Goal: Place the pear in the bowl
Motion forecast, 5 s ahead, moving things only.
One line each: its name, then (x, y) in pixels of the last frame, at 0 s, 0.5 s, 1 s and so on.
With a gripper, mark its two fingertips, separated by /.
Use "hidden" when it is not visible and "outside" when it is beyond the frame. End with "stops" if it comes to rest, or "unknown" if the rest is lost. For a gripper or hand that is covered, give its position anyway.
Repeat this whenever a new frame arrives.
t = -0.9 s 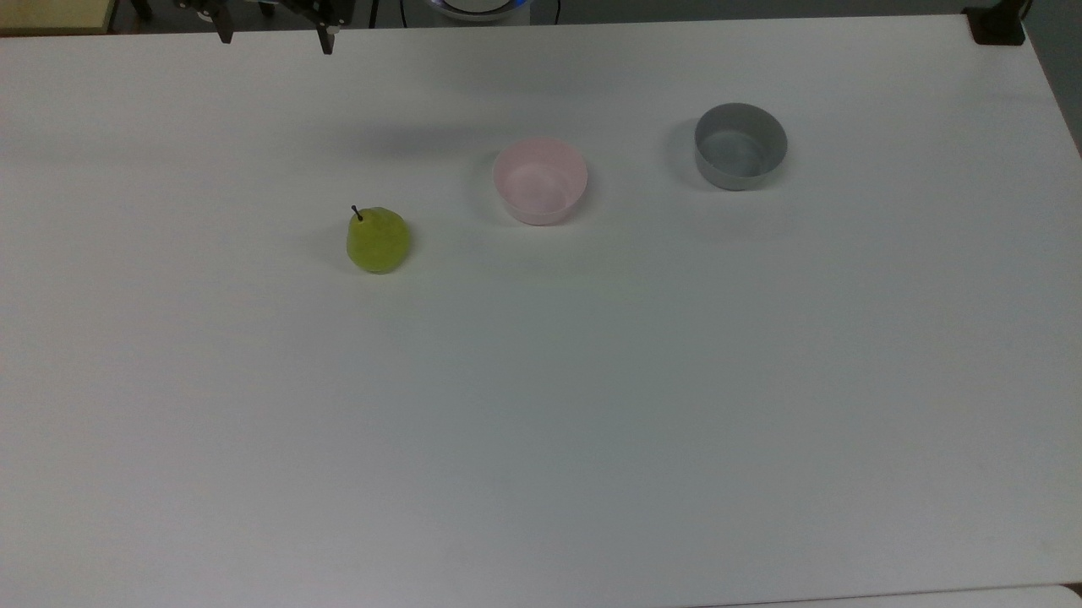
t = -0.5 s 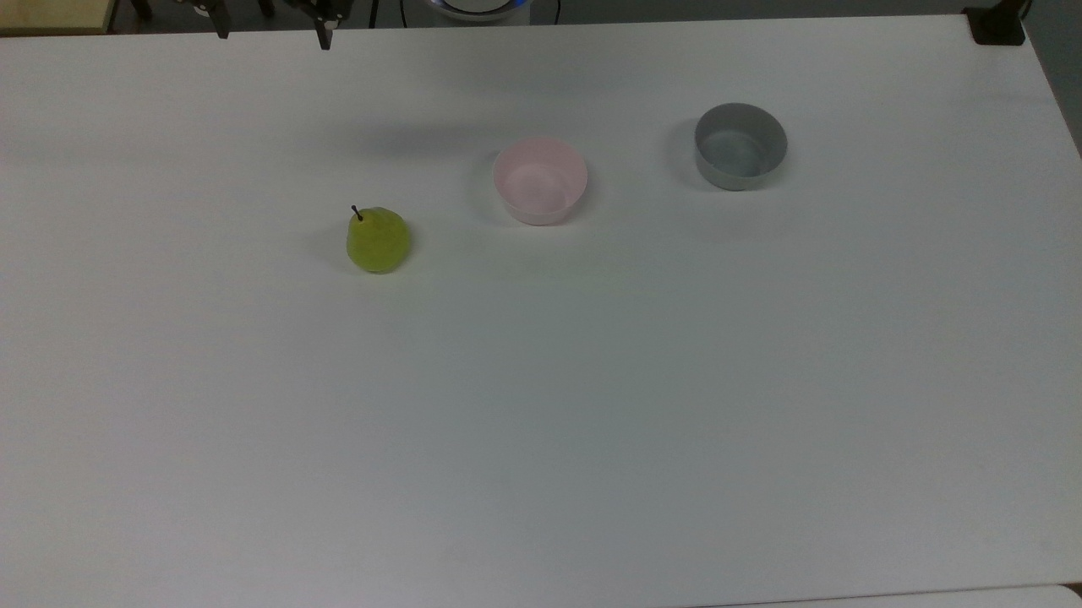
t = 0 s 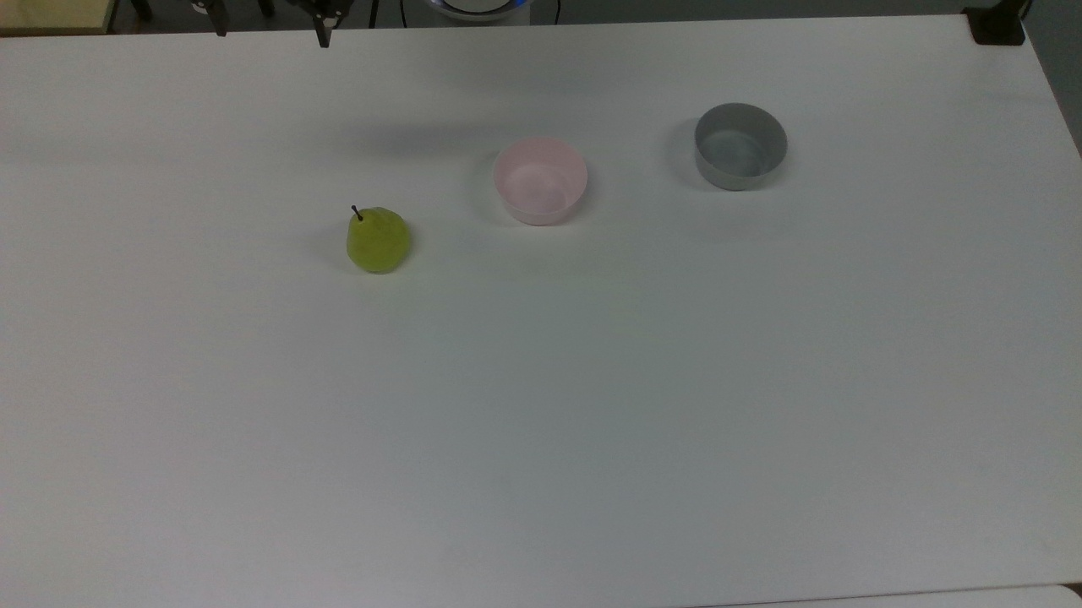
green pear: (379, 240) (379, 240) (379, 240) (379, 240) (379, 240) (379, 240) (379, 239) (368, 219) (408, 169) (514, 125) (559, 127)
gripper: (230, 28)/(322, 40) (246, 41)/(337, 50) (268, 53)/(359, 59) (281, 71)/(370, 75) (310, 157)/(393, 157) (332, 217)/(407, 214) (349, 231)/(416, 225) (347, 230)/(405, 224) (332, 154)/(401, 148) (506, 116)/(566, 98) (532, 126)/(585, 106)

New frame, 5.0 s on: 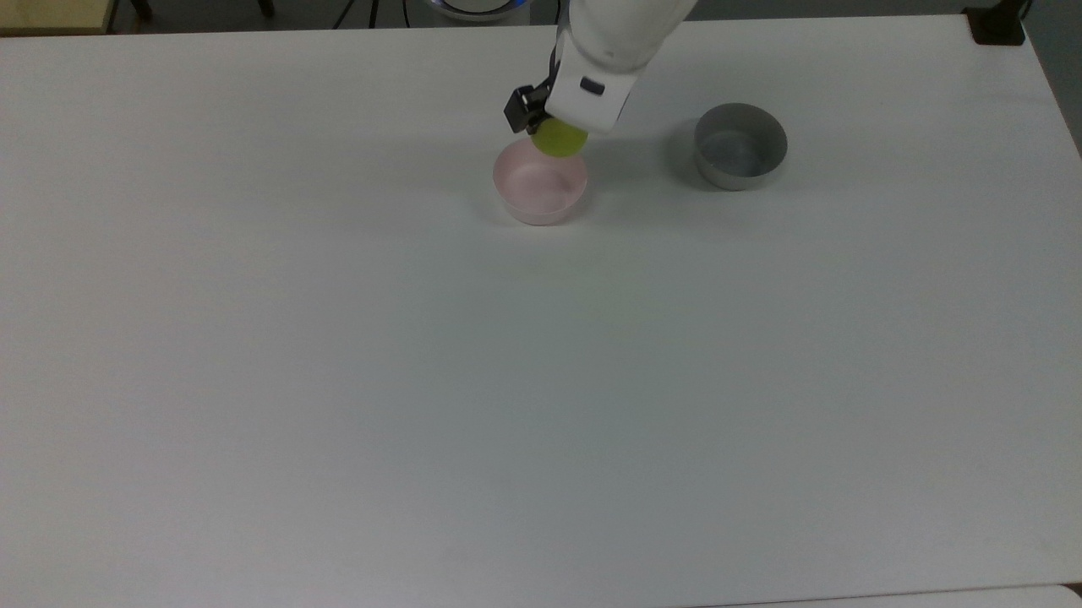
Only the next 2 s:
green pear: (560, 125) (534, 167) (536, 176) stops
gripper: (532, 125)/(585, 104) (509, 165)/(559, 144) (510, 174)/(561, 153) (508, 176)/(570, 152) (465, 139)/(543, 125)

